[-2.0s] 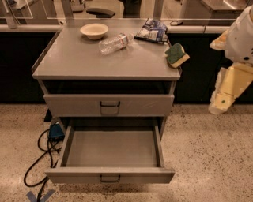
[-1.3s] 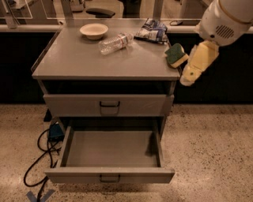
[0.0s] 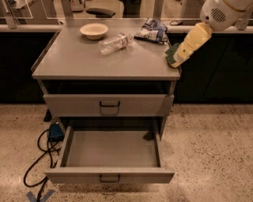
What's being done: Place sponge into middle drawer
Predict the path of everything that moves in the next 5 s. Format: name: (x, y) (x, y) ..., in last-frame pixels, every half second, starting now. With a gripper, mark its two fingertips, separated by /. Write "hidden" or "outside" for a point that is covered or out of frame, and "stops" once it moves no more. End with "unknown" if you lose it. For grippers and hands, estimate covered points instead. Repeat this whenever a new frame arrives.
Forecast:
green and yellow sponge: (177, 56) (177, 56) (177, 56) (177, 56) (177, 56) (177, 56) (177, 56) (177, 56) (177, 56) (173, 59) (172, 56)
robot gripper: (174, 65)/(183, 45) (172, 56)/(179, 41) (170, 47)/(174, 37) (169, 42)/(170, 37) (168, 47)/(169, 43) (167, 52)/(168, 49) (165, 58)/(167, 52) (164, 61)/(167, 54) (164, 61)/(168, 54) (166, 60)/(168, 56) (166, 55)/(168, 52)

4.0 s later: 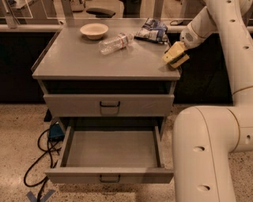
green and yellow sponge: (177, 56) (173, 59) (172, 56) (171, 50) (177, 38) (188, 23) (203, 12) (218, 44) (209, 69) (200, 72) (195, 87)
robot gripper: (164, 61)/(168, 54) (166, 60)/(168, 56) (166, 55)/(168, 52) (166, 47)/(168, 45) (172, 34)/(173, 32) (184, 18)/(185, 16) (201, 4)/(202, 2) (214, 39)/(215, 35) (205, 65)/(206, 61) (196, 69)/(197, 65) (191, 84)/(192, 80)

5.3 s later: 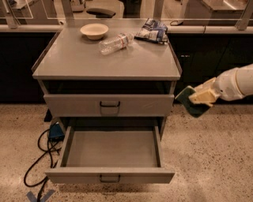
green and yellow sponge: (193, 101) (190, 123) (189, 125) (170, 142) (159, 152) (153, 157) (148, 155) (146, 150) (144, 145) (139, 144) (134, 142)
robot gripper: (190, 99)/(191, 93) (187, 121)/(188, 114) (187, 123)/(187, 116) (170, 141)/(170, 133) (160, 151)/(160, 142) (154, 156)/(153, 147) (149, 156)/(150, 146) (147, 151)/(149, 142) (145, 146)/(147, 138) (140, 145)/(141, 137) (134, 144)/(134, 135)

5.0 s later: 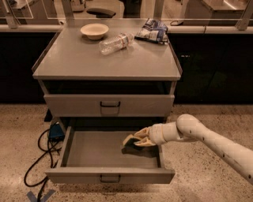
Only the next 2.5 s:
green and yellow sponge: (134, 142) (133, 147) (131, 152) (131, 152) (131, 151) (127, 162)
robot gripper: (134, 144)/(134, 135) (133, 149)/(133, 140) (132, 153)/(132, 145) (132, 153)/(132, 145) (132, 152)/(132, 143) (135, 164)/(135, 133)

